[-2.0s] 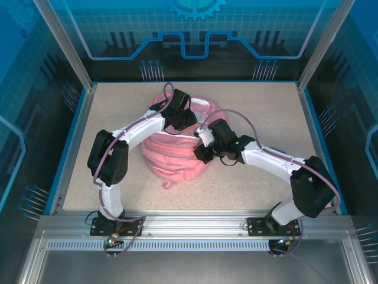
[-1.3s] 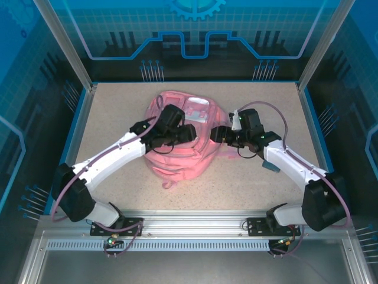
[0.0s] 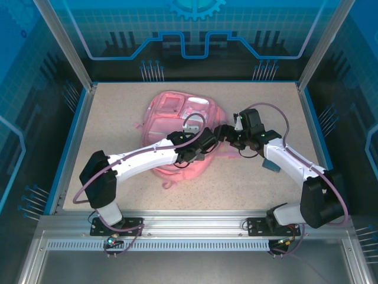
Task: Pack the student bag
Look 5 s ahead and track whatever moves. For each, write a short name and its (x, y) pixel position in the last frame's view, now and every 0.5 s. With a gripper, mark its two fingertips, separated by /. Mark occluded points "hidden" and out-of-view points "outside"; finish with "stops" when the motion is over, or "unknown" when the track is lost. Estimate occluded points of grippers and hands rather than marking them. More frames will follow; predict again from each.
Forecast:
pink backpack: (183, 135) (182, 135) (181, 136) (185, 137) (190, 137) (193, 133) stops
dark blue wallet: (273, 160) (273, 160) (273, 160) (273, 160) (273, 160) (273, 160) (273, 160) (273, 159) (258, 155) (252, 154) (250, 154)
robot's left gripper: (191, 151)/(191, 151) (191, 151)/(191, 151) (179, 153)/(179, 153) (172, 152)/(172, 152) (169, 151)/(169, 151) (163, 141)/(167, 142) (144, 135)/(165, 135) (139, 134)/(160, 133) (139, 136)/(161, 135) (142, 138)/(163, 136) (145, 139)/(165, 138)
robot's right gripper: (215, 134)/(228, 140) (194, 134)/(201, 139) (197, 138)/(197, 139) (208, 133)/(208, 133) (217, 128)/(218, 129) (215, 125)/(221, 126) (253, 136)/(269, 143) (264, 155)/(276, 164) (249, 153)/(261, 159) (249, 146)/(259, 151) (253, 151)/(258, 154)

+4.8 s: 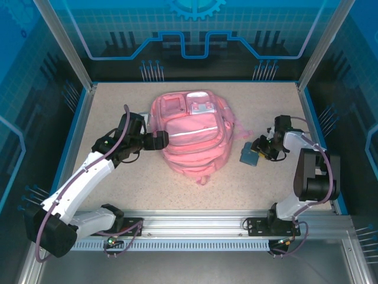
pink backpack: (193, 132) (193, 132) (193, 132) (193, 132) (193, 132) (193, 132) (193, 132) (194, 132) (198, 134) (200, 135) (201, 135)
dark blue wallet: (250, 154) (250, 154) (250, 154) (247, 152) (251, 141) (250, 140) (249, 140) (244, 138) (222, 135) (213, 131) (208, 128)
robot's left gripper: (144, 138)/(165, 137) (146, 138)/(167, 138) (147, 138)/(167, 138) (150, 140)/(170, 139) (174, 134)/(192, 140) (190, 137)/(200, 145) (196, 140)/(198, 141) (195, 128)/(195, 128) (203, 120)/(203, 120) (208, 122)/(208, 122) (210, 116)/(210, 116)
robot's right gripper: (253, 150)/(259, 154) (253, 150)/(261, 155) (254, 152)/(261, 157) (253, 153)/(254, 154) (258, 142)/(258, 142) (257, 140)/(258, 140) (256, 140)/(256, 140) (254, 138)/(254, 138) (228, 136)/(229, 136) (219, 128)/(221, 130) (209, 123)/(213, 129)

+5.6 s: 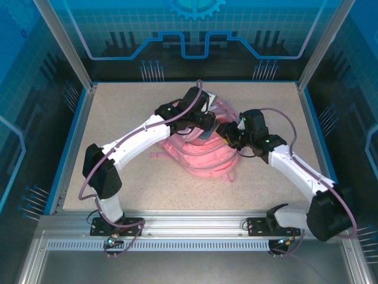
pink backpack: (200, 135) (199, 135) (198, 134) (198, 134) (198, 134) (198, 134) (194, 136) (190, 138) (187, 138) stops
robot's left gripper: (209, 118)/(212, 119) (176, 131)/(191, 132) (174, 151)/(187, 155) (183, 151)/(190, 154) (185, 152)/(189, 155) (185, 154)/(185, 154) (185, 159)/(185, 159) (203, 160)/(203, 160) (185, 144)/(197, 147) (143, 144)/(162, 138) (137, 148)/(155, 140)
robot's right gripper: (217, 130)/(221, 136) (226, 136)/(239, 143) (219, 130)/(237, 136) (221, 128)/(238, 135) (236, 127)/(252, 136) (232, 132)/(243, 137) (227, 139)/(235, 143) (218, 141)/(226, 145) (219, 142)/(231, 142) (186, 158)/(197, 153) (186, 163)/(195, 159)

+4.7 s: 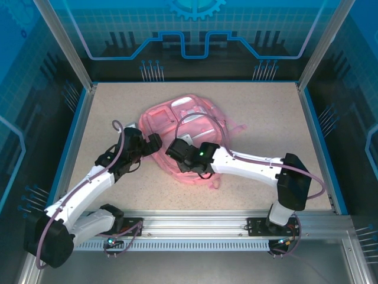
pink backpack: (185, 138) (185, 138) (185, 138) (185, 138) (185, 138) (183, 138) (181, 138) (173, 138) (170, 136) stops
robot's left gripper: (138, 147)/(157, 139) (137, 150)/(155, 142) (139, 152)/(156, 143) (152, 154)/(162, 146) (164, 151)/(170, 146) (168, 150)/(168, 150) (164, 147)/(164, 147) (137, 145)/(147, 139) (144, 149)/(151, 142) (147, 148)/(153, 141) (147, 150)/(152, 143)
robot's right gripper: (184, 161)/(193, 157) (184, 164)/(193, 160) (189, 164)/(194, 162) (190, 163)/(191, 163) (190, 163)/(191, 162) (197, 160)/(198, 160) (215, 146)/(217, 146) (183, 157)/(184, 157) (167, 158)/(167, 157) (169, 156)/(169, 156) (170, 156)/(170, 156)

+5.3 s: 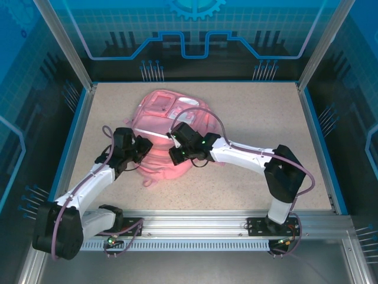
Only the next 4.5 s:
pink backpack: (172, 134) (171, 134) (171, 134) (171, 134) (171, 134) (180, 135) (188, 136) (191, 136) stops
robot's left gripper: (150, 145)/(151, 144) (148, 145)/(148, 145) (148, 144)/(148, 144) (148, 145)/(148, 145) (149, 144)/(149, 144) (142, 146)/(154, 136) (112, 138)/(130, 125) (104, 139)/(122, 129) (117, 135)/(136, 132) (125, 135)/(144, 135)
robot's right gripper: (173, 155)/(173, 155) (198, 141)/(198, 141) (181, 156)/(188, 151) (179, 157)/(181, 155) (190, 147)/(190, 146) (208, 137)/(209, 137) (234, 124)/(257, 125) (264, 132)/(286, 137) (251, 134)/(272, 134) (245, 134)/(265, 132)

